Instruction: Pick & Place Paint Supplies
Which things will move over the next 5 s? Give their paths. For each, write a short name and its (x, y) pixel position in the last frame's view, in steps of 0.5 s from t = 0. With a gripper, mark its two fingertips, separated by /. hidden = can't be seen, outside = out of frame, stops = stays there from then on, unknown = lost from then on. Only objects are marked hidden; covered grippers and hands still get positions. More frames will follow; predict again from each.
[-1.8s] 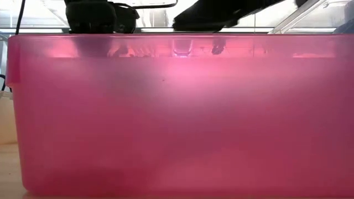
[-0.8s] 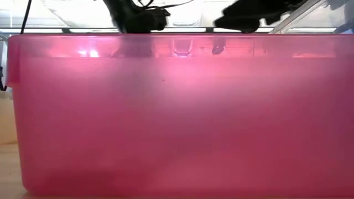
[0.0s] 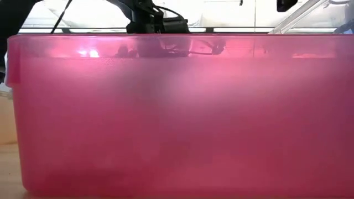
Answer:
left gripper: (144, 124)/(169, 124) (144, 119)/(169, 119) (146, 117)/(169, 117) (147, 114)/(170, 114) (149, 104)/(173, 104) (147, 124)/(172, 124) (149, 143)/(171, 143) (153, 150)/(168, 150) (156, 152)/(165, 152) (155, 130)/(163, 130) (117, 76)/(125, 76)

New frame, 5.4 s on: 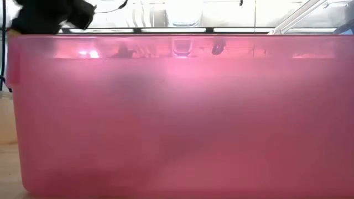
left gripper: (41, 80)/(50, 80) (47, 78)/(64, 78) (80, 85)/(102, 86) (141, 102)/(164, 105) (144, 116)/(167, 117) (146, 130)/(171, 130) (151, 144)/(171, 144) (157, 149)/(169, 149) (169, 108)/(180, 108) (119, 80)/(130, 80) outside

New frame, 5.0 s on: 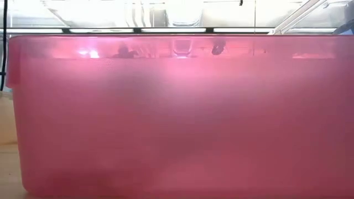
left gripper: outside outside outside outside outside (127, 88)/(149, 91) (137, 118)/(161, 119) (144, 139)/(166, 139) (147, 150)/(165, 150) (151, 149)/(160, 149) (145, 124)/(156, 124)

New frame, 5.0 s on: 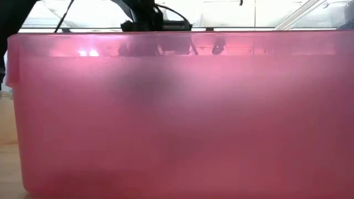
left gripper: (145, 124)/(156, 124) (134, 106)/(154, 106) (139, 118)/(161, 118) (148, 142)/(168, 142) (152, 149)/(167, 149) (154, 151)/(165, 151) (155, 152)/(165, 152) (150, 128)/(160, 128) (106, 97)/(117, 97) (58, 76)/(71, 76) (34, 91)/(56, 91)

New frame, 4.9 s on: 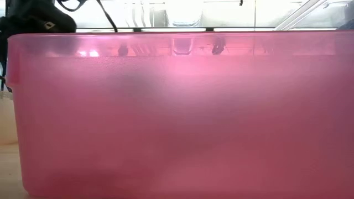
left gripper: (36, 91)/(55, 91) (56, 76)/(75, 76) (119, 28)/(125, 28) outside outside outside outside outside (126, 11)/(128, 5) stops
right gripper: outside outside outside outside (225, 5)/(231, 2) (208, 50)/(220, 49) (200, 78)/(214, 78) (196, 99)/(210, 99) (192, 120)/(205, 120) (191, 126)/(205, 126) (193, 128)/(206, 128)

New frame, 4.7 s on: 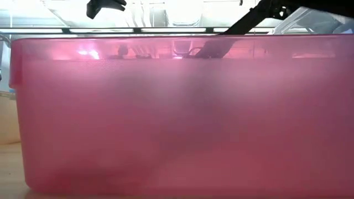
left gripper: (124, 10)/(126, 4) (124, 10)/(126, 4) (124, 9)/(126, 4) (124, 9)/(126, 4) (124, 9)/(126, 4) (124, 9)/(126, 4) (124, 9)/(126, 4) (124, 9)/(126, 3) (128, 7)/(129, 2) (144, 6)/(145, 1) (160, 4)/(161, 0)
right gripper: (191, 127)/(205, 127) (194, 129)/(206, 129) (196, 130)/(207, 130) (195, 128)/(206, 128) (194, 127)/(205, 127) (194, 126)/(205, 126) (195, 126)/(207, 126) (196, 126)/(208, 126) (195, 117)/(207, 116) (194, 77)/(204, 77) (194, 38)/(201, 38)

